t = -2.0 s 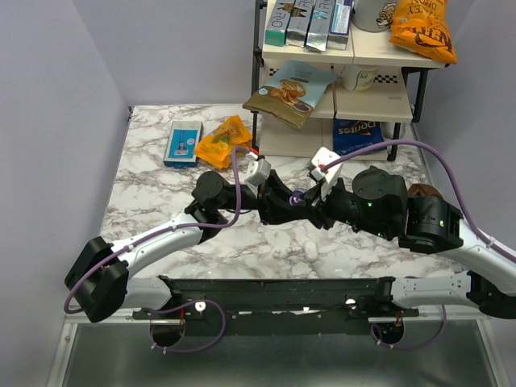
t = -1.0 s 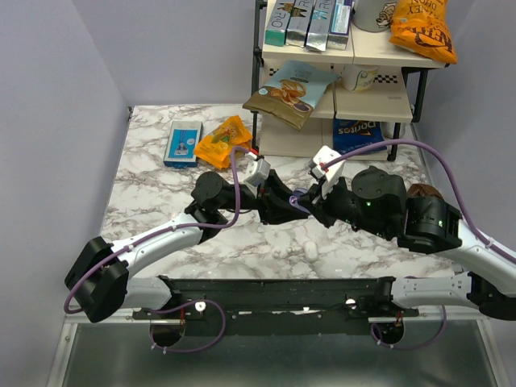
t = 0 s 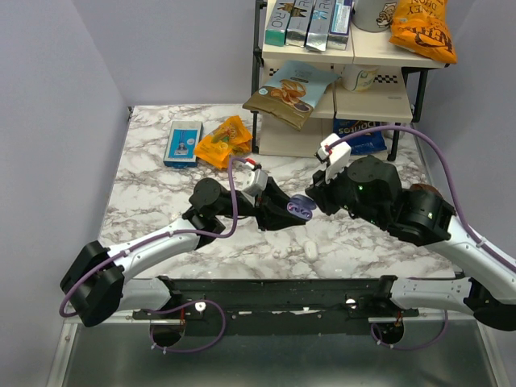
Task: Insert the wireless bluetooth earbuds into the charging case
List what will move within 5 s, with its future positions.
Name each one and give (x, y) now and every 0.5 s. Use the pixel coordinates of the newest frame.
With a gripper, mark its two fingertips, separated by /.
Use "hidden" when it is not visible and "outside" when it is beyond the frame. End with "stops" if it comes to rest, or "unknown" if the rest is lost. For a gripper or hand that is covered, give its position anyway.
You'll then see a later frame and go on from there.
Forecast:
purple charging case: (301, 207) (300, 206) (296, 201) (294, 190) (306, 182) (305, 186) (299, 190) stops
robot's left gripper: (307, 210)/(306, 219) (307, 207)/(306, 216) (292, 201)/(297, 204) (299, 184)/(305, 184) (307, 187)/(312, 187) (306, 190)/(312, 189) (292, 192)/(305, 190) (269, 193)/(282, 191) (235, 198)/(259, 196) (250, 212)/(274, 216) (239, 222)/(263, 225)
robot's right gripper: (305, 191)/(309, 188) (303, 196)/(306, 192) (313, 193)/(326, 187) (314, 194)/(329, 188) (316, 191)/(332, 185) (320, 188)/(337, 182) (324, 188)/(340, 182) (319, 198)/(336, 193) (307, 227)/(328, 223) (308, 243)/(328, 241) (302, 252)/(320, 249)

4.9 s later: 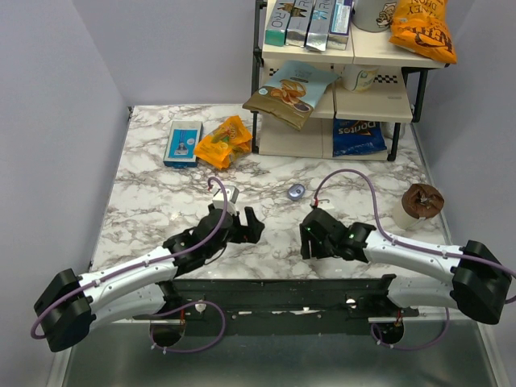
white charging case: (310, 251) hidden hidden hidden hidden (267, 225) hidden hidden hidden hidden hidden
robot's left gripper: (240, 221)/(264, 224) (237, 222)/(261, 225) (228, 220)/(252, 222) (217, 221)/(242, 222) (217, 224)/(242, 225) (218, 224)/(243, 225) (248, 219)/(271, 229) (255, 220)/(275, 235) stops
robot's right gripper: (302, 251)/(321, 249) (306, 252)/(317, 250) (293, 229)/(303, 225) (262, 226)/(269, 218) (259, 233)/(265, 225) (258, 228)/(271, 212) (303, 203)/(324, 194) (311, 207)/(332, 198) (311, 209)/(332, 201) stops

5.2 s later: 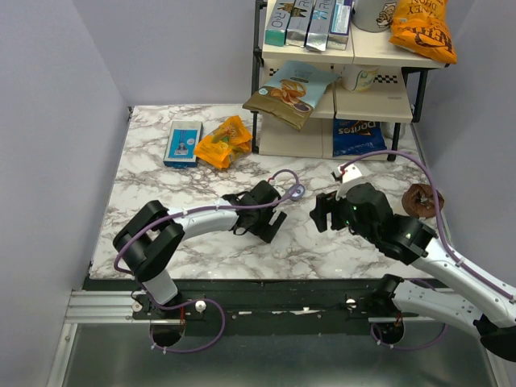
white charging case: hidden hidden hidden hidden hidden (266, 223) (274, 226) stops
robot's left gripper: (252, 224)/(272, 237) (250, 227)/(269, 241) (252, 227)/(270, 241) (254, 228)/(269, 240) (258, 208)/(274, 220) (265, 215)/(278, 232) (275, 217)/(286, 237) stops
robot's right gripper: (311, 212)/(332, 204) (312, 213)/(333, 204) (312, 213)/(333, 204) (312, 213)/(333, 204) (313, 208)/(334, 201) (287, 221)/(308, 208) (275, 224)/(294, 211) (275, 223)/(294, 210) (279, 220)/(299, 207) (287, 214)/(309, 203) (277, 222)/(291, 211)

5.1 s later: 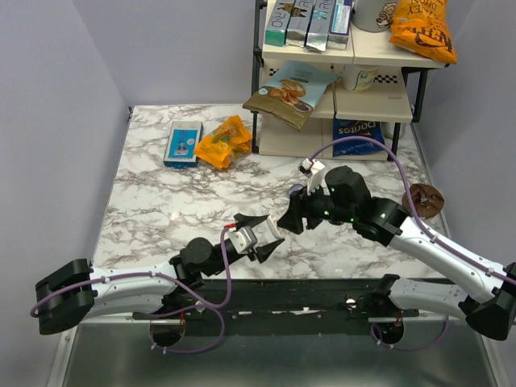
white charging case: (275, 227) (278, 226) (282, 224) (289, 217) (293, 221) (291, 225) (289, 225) (288, 226) (287, 226) (280, 225) (263, 221)
robot's left gripper: (273, 217)/(285, 237) (273, 218)/(285, 238) (273, 211)/(290, 237) (268, 215)/(286, 238) (281, 204)/(290, 230) (289, 217)/(293, 240) (290, 218)/(294, 237) (292, 220)/(294, 236) (293, 226)/(293, 232) (289, 228)/(290, 235) (267, 222)/(270, 228)
robot's right gripper: (278, 223)/(290, 214) (282, 220)/(285, 217) (287, 215)/(288, 214) (298, 204)/(299, 203) (295, 213)/(296, 212) (293, 214)/(294, 213) (291, 215)/(291, 214) (290, 216)/(290, 215) (289, 216)/(290, 215) (287, 220)/(300, 199) (305, 215)/(316, 209)

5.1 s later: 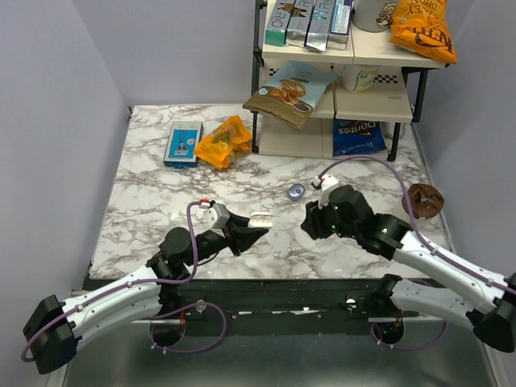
white charging case: (260, 220) (256, 218) (256, 218) (257, 220) (258, 221) (258, 222) (256, 218) (263, 205) (280, 197) (286, 201) (288, 203)
white earbud: (289, 250) (289, 250) (289, 250) (289, 250) (289, 250) (289, 247) (295, 228) (311, 202) (307, 196) (302, 196) (298, 198)
robot's left gripper: (265, 222)/(268, 228) (259, 219)/(263, 224) (259, 220)/(264, 225) (261, 221)/(265, 226) (261, 222)/(265, 227) (261, 223)/(265, 228) (259, 220)/(263, 225) (268, 206)/(272, 211) (289, 197)/(291, 203) (290, 201)/(293, 207) (292, 204)/(295, 210)
robot's right gripper: (302, 225)/(311, 219) (292, 245)/(299, 242) (291, 244)/(297, 241) (290, 245)/(295, 243) (291, 246)/(292, 246) (292, 245)/(292, 245) (299, 220)/(299, 220) (316, 199)/(316, 199) (311, 193)/(311, 193) (308, 192)/(308, 192) (300, 196)/(300, 196)

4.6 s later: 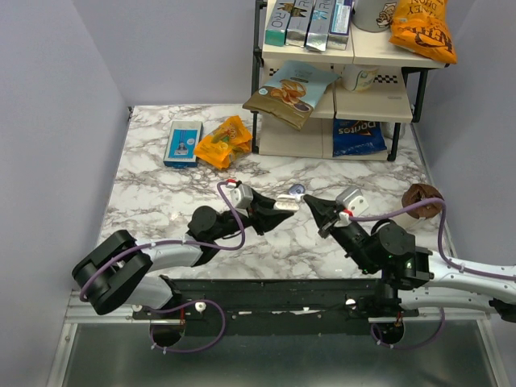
white charging case: (287, 203) (288, 202) (289, 196) (289, 194) (289, 194) (289, 194) (264, 197) (234, 201) (235, 202) (237, 204) (239, 205)
robot's left gripper: (291, 204)/(294, 210) (292, 203)/(295, 209) (295, 195)/(297, 202) (294, 195)/(297, 202) (296, 195)/(298, 202) (296, 194)/(298, 202) (285, 192)/(288, 199) (239, 199)/(244, 205) (241, 202)/(246, 207) (242, 204)/(247, 209) (244, 205)/(249, 210)
robot's right gripper: (304, 195)/(304, 195) (301, 195)/(301, 195) (301, 194)/(301, 194) (300, 194)/(300, 194) (301, 193)/(301, 193) (300, 195)/(301, 194) (323, 187)/(337, 182) (284, 241)/(288, 238) (269, 260)/(274, 256) (266, 255)/(273, 251) (268, 253)/(275, 249)

